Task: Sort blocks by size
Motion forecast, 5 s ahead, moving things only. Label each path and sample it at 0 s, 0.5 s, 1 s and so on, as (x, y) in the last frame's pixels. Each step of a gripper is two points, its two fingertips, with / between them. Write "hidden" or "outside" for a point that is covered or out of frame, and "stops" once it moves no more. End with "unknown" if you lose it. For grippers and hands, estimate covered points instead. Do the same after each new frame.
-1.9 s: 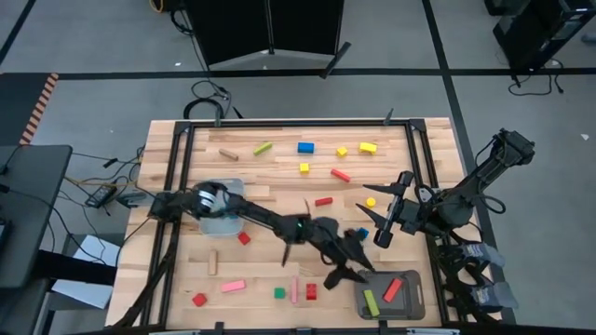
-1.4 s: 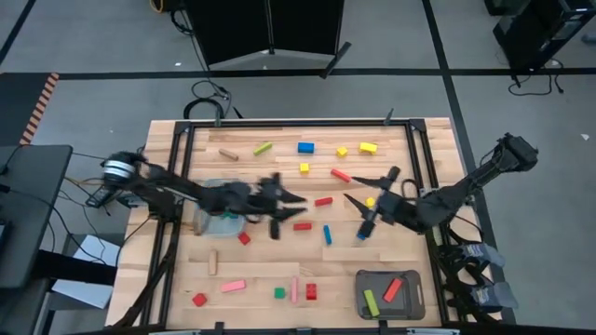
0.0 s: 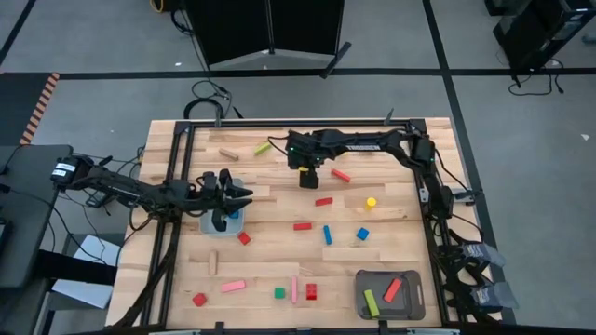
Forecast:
robot's left gripper: (253, 192)/(252, 200) (253, 192)/(252, 200) (248, 190)/(247, 198) (240, 194)/(237, 203) (235, 192)/(233, 201) (234, 195)/(231, 203) (234, 198)/(231, 206) (242, 190)/(241, 197) (256, 190)/(258, 197) (281, 197)/(284, 205) (295, 199)/(298, 207)
robot's right gripper: (303, 176)/(304, 161) (304, 173)/(306, 160) (300, 172)/(301, 165) (273, 182)/(275, 174) (236, 184)/(239, 176) (220, 202)/(222, 191) (234, 189)/(239, 175) (302, 174)/(309, 161) (347, 176)/(352, 162) (346, 182)/(351, 167) (352, 187)/(356, 171)

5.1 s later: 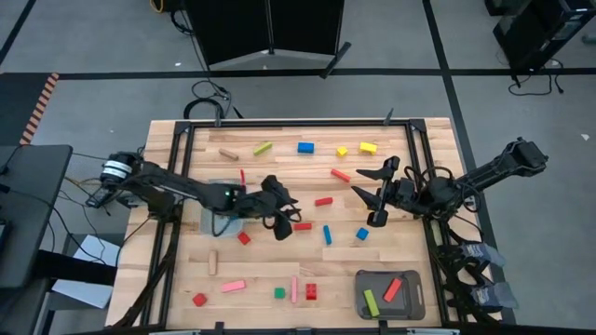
red cube: (244, 238) (244, 238) hidden hidden hidden hidden hidden hidden (252, 196) hidden hidden
robot's left gripper: (298, 201)/(301, 209) (305, 213)/(307, 221) (267, 225)/(266, 234) (259, 237)/(251, 252) (254, 235)/(244, 250) (251, 232)/(241, 246) (245, 234)/(241, 241) (275, 234)/(271, 242) (275, 210)/(274, 220) (230, 181)/(236, 187) (227, 183)/(238, 193)
robot's right gripper: (352, 187)/(356, 171) (352, 186)/(356, 171) (352, 186)/(356, 171) (352, 185)/(356, 171) (352, 185)/(356, 171) (352, 185)/(356, 171) (352, 185)/(356, 171) (352, 185)/(356, 172) (352, 185)/(356, 172) (345, 183)/(349, 171) (322, 188)/(327, 176)

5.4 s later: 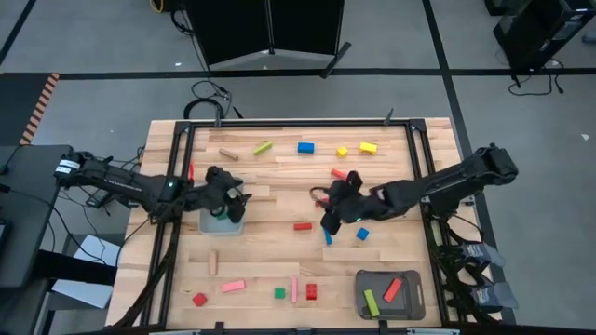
long blue block: (327, 234) (327, 234) (327, 234) hidden hidden hidden hidden hidden (368, 282) stops
robot's left gripper: (245, 182)/(253, 194) (248, 188)/(255, 201) (248, 188)/(254, 201) (248, 189)/(255, 202) (249, 190)/(255, 203) (249, 190)/(255, 203) (249, 190)/(255, 203) (254, 195)/(260, 208) (286, 209)/(290, 221) (301, 215)/(303, 232) (304, 224)/(305, 229)
robot's right gripper: (318, 203)/(325, 193) (321, 225)/(330, 216) (322, 233)/(334, 224) (326, 238)/(332, 233) (340, 252)/(341, 249) (380, 286)/(382, 279) (361, 279)/(364, 264) (319, 239)/(323, 224) (323, 214)/(329, 197) (332, 209)/(337, 192) (341, 205)/(346, 188)

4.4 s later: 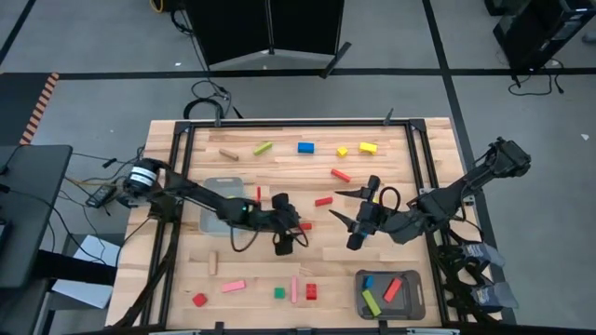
long red block: (303, 226) (307, 227) (325, 236) (355, 263) (364, 288) (370, 302) (376, 307) stops
robot's left gripper: (301, 216)/(303, 232) (302, 220)/(304, 230) (329, 234)/(329, 238) (359, 264)/(358, 268) (370, 286)/(367, 291) (371, 275)/(365, 289) (329, 232)/(328, 239) (273, 201)/(274, 206) (259, 193)/(259, 198) stops
robot's right gripper: (330, 210)/(336, 192) (339, 206)/(344, 189) (347, 209)/(351, 192) (350, 215)/(353, 198) (355, 218)/(359, 202) (355, 218)/(358, 202) (350, 196)/(357, 183) (340, 187)/(347, 178) (359, 196)/(367, 188) (364, 207)/(375, 196) (364, 205)/(375, 193)

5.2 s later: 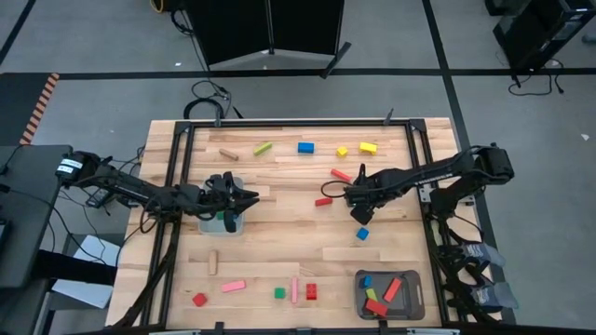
yellow cylinder: hidden hidden hidden (364, 232) (382, 282) (376, 289) stops
green cube: (279, 293) (279, 293) (279, 293) (279, 293) (279, 293) (279, 293) (279, 293) hidden hidden hidden (242, 195)
robot's left gripper: (259, 194)/(260, 199) (259, 194)/(260, 199) (259, 194)/(260, 199) (259, 195)/(260, 200) (259, 195)/(260, 200) (261, 200)/(261, 205) (275, 254)/(271, 267) (283, 278)/(276, 300) (285, 280)/(282, 302) (286, 280)/(285, 289) (252, 198)/(256, 206)
robot's right gripper: (366, 208)/(376, 195) (365, 211)/(373, 201) (366, 209)/(371, 203) (360, 226)/(362, 220) (387, 293)/(389, 286) (379, 290)/(382, 276) (346, 237)/(350, 220) (329, 221)/(331, 203) stops

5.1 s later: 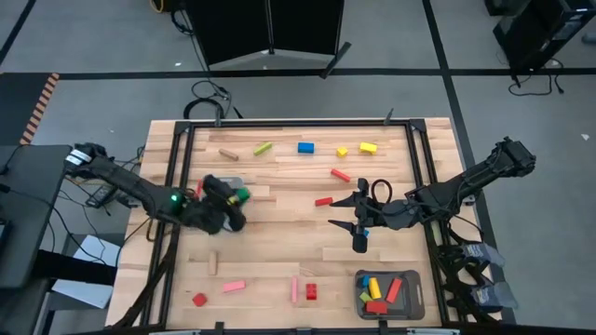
green cube: (242, 195) (229, 189) (230, 194) (234, 195) (234, 195) (234, 195) (234, 195) hidden hidden hidden hidden
red cylinder: (340, 175) (340, 175) (340, 175) (340, 175) (340, 175) (338, 176) (336, 177) (368, 243) (388, 283) (390, 284) (392, 286)
robot's left gripper: (243, 190)/(248, 196) (231, 185)/(239, 191) (246, 178)/(256, 193) (248, 182)/(254, 196) (247, 183)/(254, 197) (247, 183)/(253, 197) (251, 185)/(258, 198) (265, 189)/(270, 202) (266, 189)/(272, 202) (268, 192)/(273, 205) (272, 186)/(279, 197)
robot's right gripper: (328, 220)/(330, 205) (328, 220)/(330, 205) (323, 212)/(327, 198) (331, 183)/(339, 172) (340, 180)/(348, 169) (341, 181)/(346, 173) (336, 183)/(338, 180) (368, 254)/(367, 251) (397, 293)/(399, 286) (363, 260)/(366, 244) (330, 225)/(332, 205)

